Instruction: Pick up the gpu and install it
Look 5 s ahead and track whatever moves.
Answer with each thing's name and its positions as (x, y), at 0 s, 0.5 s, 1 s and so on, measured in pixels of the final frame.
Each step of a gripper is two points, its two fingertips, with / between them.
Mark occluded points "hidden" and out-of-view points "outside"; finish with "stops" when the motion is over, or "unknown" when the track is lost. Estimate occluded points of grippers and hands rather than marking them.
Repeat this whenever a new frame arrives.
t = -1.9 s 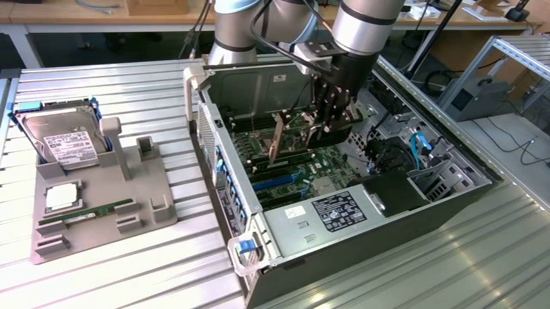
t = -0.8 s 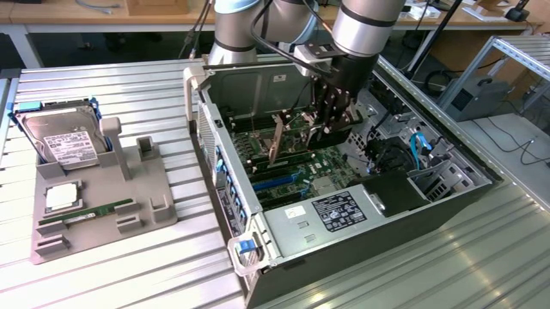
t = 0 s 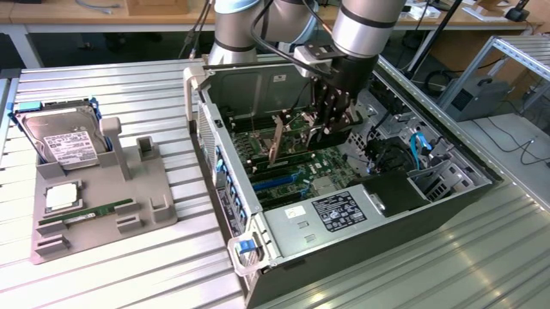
black graphics card with metal bracket: (309, 139) (309, 140) (309, 140) (309, 141) (309, 142) (308, 143) (307, 143) (307, 144) (305, 145) stops

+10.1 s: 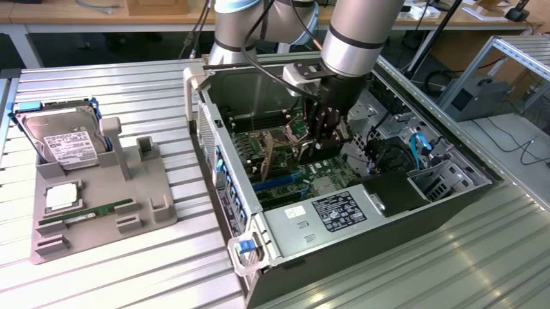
black graphics card with metal bracket: (301, 154) (301, 155) (299, 156) (296, 158) (291, 160) (287, 161) (284, 163) (281, 165) (278, 166) (275, 168) (273, 168)
gripper: (310, 145)/(314, 152) (310, 146)/(314, 153) (309, 147)/(313, 154) (306, 149)/(310, 155) (299, 151)/(303, 158) (296, 154)/(300, 161) (292, 156)/(296, 163) (289, 158)/(293, 165) (286, 159)/(290, 166) (283, 159)/(286, 166) (279, 161)/(282, 168)

